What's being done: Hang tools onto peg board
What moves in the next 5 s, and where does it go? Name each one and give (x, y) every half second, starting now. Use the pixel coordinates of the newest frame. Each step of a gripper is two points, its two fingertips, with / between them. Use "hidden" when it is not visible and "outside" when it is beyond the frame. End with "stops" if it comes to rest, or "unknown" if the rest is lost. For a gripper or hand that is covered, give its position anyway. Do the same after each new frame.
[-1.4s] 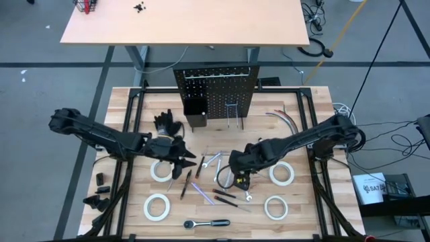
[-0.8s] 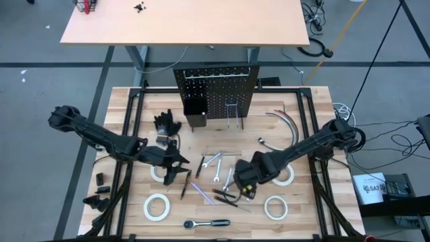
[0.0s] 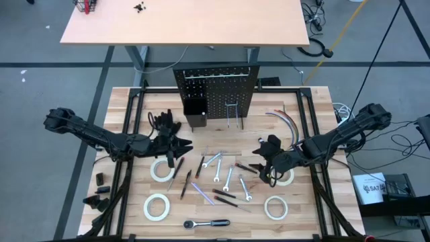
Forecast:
robot's left gripper: (192, 143)/(193, 148) (189, 151)/(191, 156) (184, 163)/(184, 170) (181, 152)/(181, 159) (185, 158)/(185, 165) (181, 165)/(182, 170) (177, 177)/(177, 183) (181, 183)/(180, 190) (182, 185)/(181, 192) (184, 184)/(183, 191) (189, 180)/(188, 187)
robot's right gripper: (249, 165)/(252, 154) (239, 169)/(243, 158) (234, 173)/(239, 162) (238, 172)/(245, 164) (215, 182)/(219, 172) (202, 178)/(205, 169) (195, 180)/(198, 174) (195, 188)/(198, 183) (197, 193)/(201, 187) (204, 191)/(204, 190) (200, 186)/(200, 186)

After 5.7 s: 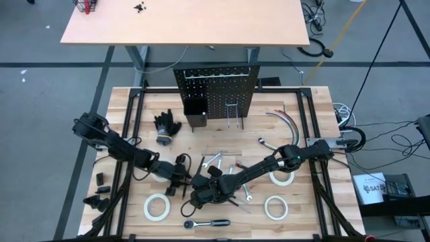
purple pen: hidden hidden hidden hidden hidden hidden hidden hidden (200, 179) (183, 168) (177, 161)
black screwdriver with red cap: (234, 204) (234, 204) (234, 204) (233, 205) (232, 207) (230, 211) (228, 216) stops
robot's left gripper: (190, 179)/(188, 186) (189, 183)/(189, 184) (188, 184)/(188, 184) (189, 183)/(189, 183) (186, 183)/(186, 183) (185, 184)/(185, 184) (185, 184)/(185, 184) (186, 184)/(186, 185) (188, 175)/(187, 178) (177, 157)/(175, 160) (176, 159)/(176, 159)
robot's right gripper: (198, 184)/(198, 184) (197, 186)/(198, 185) (198, 187)/(200, 185) (199, 188)/(200, 186) (199, 188)/(200, 186) (198, 188)/(200, 185) (201, 192)/(204, 188) (204, 192)/(205, 191) (205, 180)/(205, 179) (190, 167)/(190, 166) (179, 162)/(179, 161)

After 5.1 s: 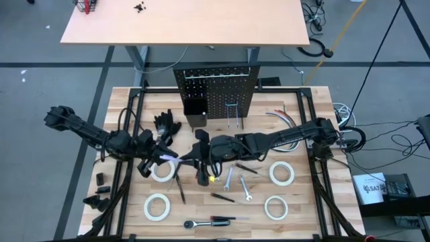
purple pen: (177, 159) (177, 153) (177, 146) (177, 146) (177, 146) (177, 145) (177, 144) (176, 143) stops
black screwdriver with red cap: (228, 200) (227, 202) (227, 205) (227, 210) stops
robot's left gripper: (178, 157)/(178, 157) (180, 151)/(180, 151) (175, 156)/(174, 156) (168, 147)/(168, 147) (168, 146)/(168, 146) (167, 145)/(167, 145) (170, 143)/(170, 143) (170, 144)/(170, 144) (175, 148)/(174, 151) (174, 134)/(172, 143) (174, 134)/(171, 143)
robot's right gripper: (179, 159)/(179, 158) (179, 151)/(180, 150) (180, 148)/(180, 147) (180, 148)/(180, 147) (180, 148)/(180, 147) (180, 147)/(180, 145) stops

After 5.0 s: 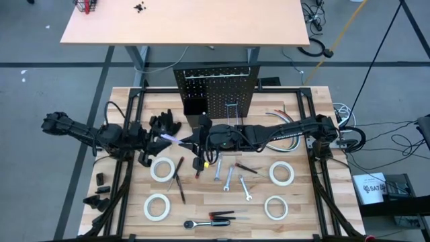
purple pen: (175, 141) (175, 141) (176, 141) (178, 144) (182, 146) (184, 147) (187, 137) (190, 121) hidden hidden (195, 112)
robot's left gripper: (174, 134)/(171, 143) (171, 132)/(169, 141) (171, 138)/(171, 139) (178, 144)/(177, 145) (188, 149)/(188, 150) (189, 149)/(188, 150) (188, 141)/(187, 147) (179, 137)/(179, 142) (180, 138)/(180, 143) (180, 139)/(179, 144) (179, 159)/(178, 164)
robot's right gripper: (179, 144)/(180, 142) (179, 144)/(180, 142) (179, 144)/(179, 143) (180, 153)/(181, 146) (183, 156)/(184, 149) (185, 154)/(186, 150) (187, 143)/(188, 142) (185, 107)/(185, 106) (188, 99)/(189, 98) (187, 102)/(192, 96) (180, 144)/(182, 135)

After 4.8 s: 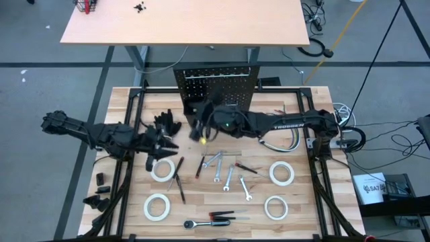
black pen: (180, 189) (180, 189) (180, 189) (180, 189) (180, 189) (180, 189) (180, 189) hidden (198, 173) (195, 169) (191, 161)
robot's left gripper: (179, 148)/(178, 154) (181, 170)/(179, 175) (186, 187)/(185, 192) (184, 197)/(185, 200) (180, 189)/(182, 190) (180, 190)/(182, 190) (180, 189)/(183, 189) (183, 185)/(185, 186) (188, 173)/(190, 175) (190, 174)/(191, 175) (189, 161)/(189, 161)
robot's right gripper: (182, 115)/(187, 107) (198, 173)/(198, 164) (218, 194)/(217, 185) (231, 196)/(230, 188) (235, 197)/(234, 189) (232, 194)/(230, 186) (230, 191)/(229, 183) (234, 193)/(232, 185) (231, 186)/(229, 179) (219, 178)/(218, 170) (216, 171)/(216, 163)

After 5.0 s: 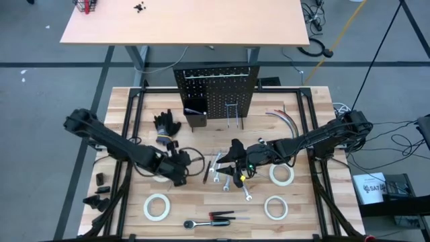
black pen: (191, 161) (196, 153) (201, 146) (203, 141) (204, 138) (204, 135) (205, 132) (205, 128) (206, 126) hidden hidden
robot's left gripper: (189, 161)/(189, 161) (193, 148)/(193, 149) (201, 146)/(202, 146) (203, 144)/(203, 144) (203, 140)/(203, 141) (205, 137)/(205, 137) (208, 134)/(208, 135) (206, 134)/(207, 136) (174, 123)/(175, 125) (175, 132)/(176, 134) (176, 134)/(177, 137)
robot's right gripper: (216, 171)/(216, 163) (209, 155)/(211, 146) (207, 150)/(209, 137) (207, 143)/(209, 131) (207, 136)/(209, 128) (207, 129)/(209, 122) (208, 122)/(210, 119) (209, 120)/(209, 119) (190, 111)/(191, 109) (188, 98)/(189, 96) (190, 103)/(194, 99)

